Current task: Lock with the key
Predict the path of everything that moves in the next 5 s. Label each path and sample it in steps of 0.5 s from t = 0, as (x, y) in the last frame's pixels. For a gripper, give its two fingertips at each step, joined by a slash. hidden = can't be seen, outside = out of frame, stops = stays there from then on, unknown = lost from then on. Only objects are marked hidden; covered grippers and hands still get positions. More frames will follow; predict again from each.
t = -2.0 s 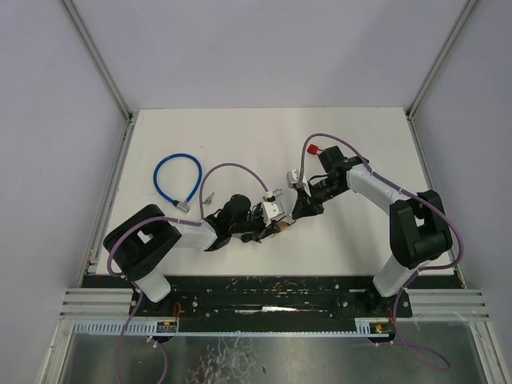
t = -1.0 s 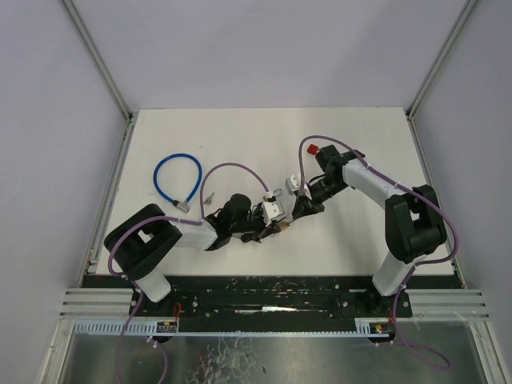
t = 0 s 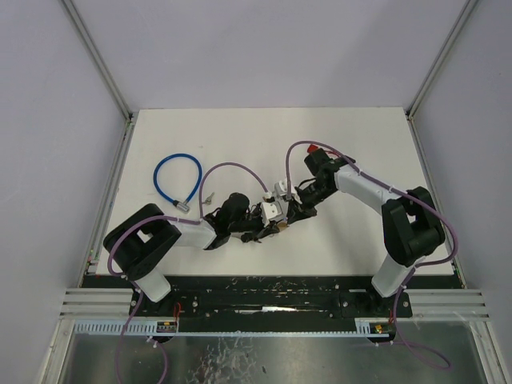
large brass padlock: (283, 223) (281, 224) (282, 223) (282, 222) (282, 222) (282, 222) (282, 222) (280, 222) (276, 223) (275, 223) (271, 224)
robot's right gripper: (287, 224)/(286, 222) (278, 226)/(278, 225) (279, 228)/(277, 220) (297, 214)/(294, 204) (294, 216)/(293, 211) (293, 216)/(292, 214) (290, 216)/(290, 215) (286, 219)/(286, 218) (280, 217)/(279, 216) (278, 222)/(277, 221) (272, 212)/(272, 211)

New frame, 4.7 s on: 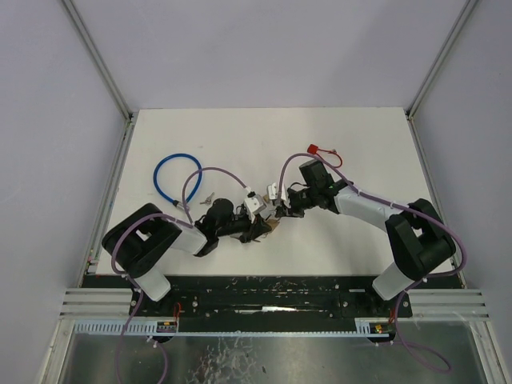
large brass padlock: (274, 222) (270, 225) (266, 228) (262, 229) (258, 231) (260, 226) (265, 219) (278, 217) (286, 219) stops
robot's left gripper: (270, 225)/(272, 228) (270, 224)/(271, 226) (265, 226)/(267, 228) (259, 226)/(261, 227) (256, 224)/(258, 225) (255, 222)/(257, 224) (262, 218)/(264, 220) (275, 218)/(276, 220) (282, 222)/(284, 225) stops
robot's right gripper: (275, 218)/(275, 216) (272, 213)/(272, 212) (265, 218)/(264, 216) (258, 218)/(258, 216) (253, 216)/(253, 214) (257, 212)/(257, 210) (269, 209)/(269, 208) (284, 209)/(284, 207) (304, 219)/(303, 206) (302, 219)/(299, 211) (298, 215)/(298, 215)

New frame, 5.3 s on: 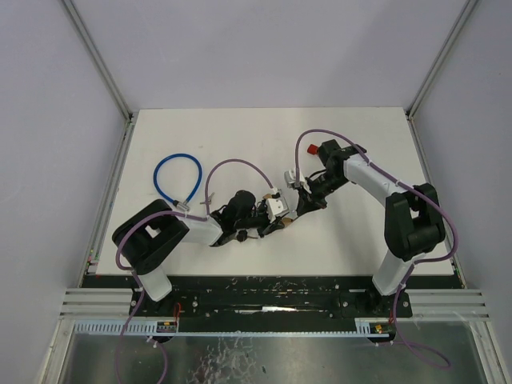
large brass padlock: (289, 220) (288, 220) (287, 220) (283, 223) (279, 226) (275, 229) (270, 228) (269, 225) (269, 221) stops
robot's left gripper: (284, 222)/(285, 225) (283, 223)/(284, 226) (282, 223)/(283, 226) (275, 225)/(276, 228) (275, 228)/(275, 232) (274, 231)/(274, 236) (273, 230)/(273, 235) (270, 228)/(270, 233) (267, 224)/(268, 229) stops
robot's right gripper: (298, 213)/(298, 213) (297, 213)/(297, 213) (293, 218)/(293, 218) (285, 222)/(285, 222) (282, 232)/(282, 232) (277, 239)/(277, 239) (273, 236)/(273, 236) (268, 236)/(268, 236) (266, 222)/(266, 222) (264, 210)/(264, 210) (267, 217)/(267, 217)

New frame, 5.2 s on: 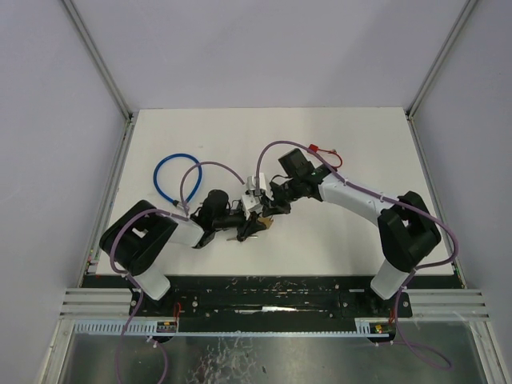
large brass padlock: (267, 220) (271, 219) (291, 216) (303, 223) (306, 223) (302, 224) (295, 230) (293, 234) (289, 236) (286, 238) (284, 237)
silver keys on ring: hidden hidden (279, 229) (286, 232) (292, 237) (289, 238) (282, 243) (280, 250) stops
robot's left gripper: (266, 223)/(267, 226) (267, 225)/(269, 229) (281, 221)/(283, 226) (271, 190)/(284, 213) (270, 194)/(280, 213) (278, 231)/(287, 251) (279, 227)/(287, 242) (290, 236)/(290, 237) (283, 242)/(284, 244) stops
robot's right gripper: (264, 219)/(264, 219) (268, 217)/(268, 217) (295, 210)/(295, 210) (311, 215)/(311, 215) (315, 216)/(315, 216) (313, 215)/(313, 215) (302, 223)/(302, 223) (296, 228)/(296, 228) (295, 234)/(293, 218) (297, 233)/(296, 229) (296, 231)/(296, 231)

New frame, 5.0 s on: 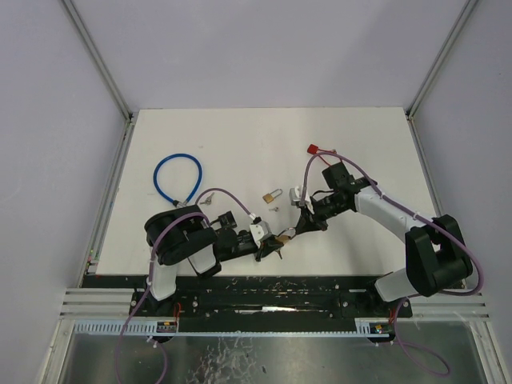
large brass padlock: (284, 237) (284, 236) (284, 236) (283, 236) (282, 236) (281, 237) (277, 238) (276, 237) (273, 236) (276, 236) (277, 221)
silver keys on ring: (279, 254) (278, 254) (279, 254) (279, 254) (278, 253) (277, 253) (274, 253) (272, 253) (270, 253) (271, 254) (273, 241)
robot's left gripper: (282, 240)/(283, 243) (281, 239)/(282, 242) (281, 239)/(283, 242) (281, 239)/(282, 242) (281, 239)/(282, 242) (279, 240)/(280, 243) (274, 241)/(275, 244) (273, 243)/(274, 246) (271, 240)/(272, 243) (275, 241)/(276, 244) (282, 228)/(284, 230)
robot's right gripper: (296, 231)/(296, 231) (296, 229)/(296, 229) (295, 229)/(295, 229) (295, 228)/(295, 228) (294, 229)/(294, 229) (290, 233)/(290, 233) (284, 234)/(284, 234) (282, 240)/(282, 240) (275, 233)/(275, 233) (294, 234)/(287, 209) (297, 225)/(295, 203)

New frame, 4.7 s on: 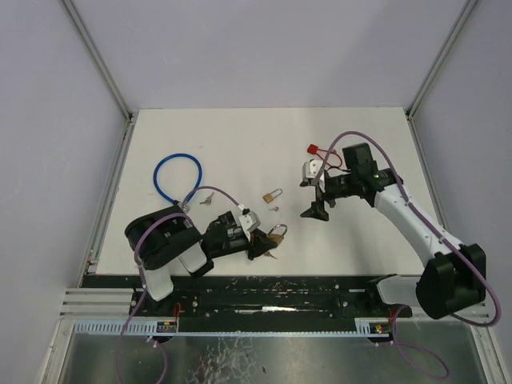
large brass padlock: (276, 235) (277, 214) (277, 192) (281, 185) (285, 181) (285, 177) (286, 172) (288, 169) (291, 168) (294, 169) (295, 169)
silver keys on ring: (270, 254) (274, 234) (279, 214) (283, 211) (287, 210) (286, 205) (286, 202) (287, 199) (291, 197) (294, 198) (295, 199)
robot's left gripper: (276, 240)/(277, 243) (279, 219)/(280, 220) (284, 196)/(285, 197) (289, 186)/(290, 187) (290, 185)/(290, 185) (291, 182)/(292, 182) (292, 176)/(293, 177) (295, 173)/(296, 174) (296, 173)/(297, 174) (300, 173)/(301, 174) (301, 173)/(302, 174)
robot's right gripper: (301, 215)/(300, 187) (296, 228)/(295, 206) (287, 224)/(288, 210) (284, 204)/(285, 200) (284, 202)/(284, 201) (284, 200)/(285, 198) (288, 199)/(288, 193) (289, 197)/(289, 193) (296, 190)/(297, 186) stops

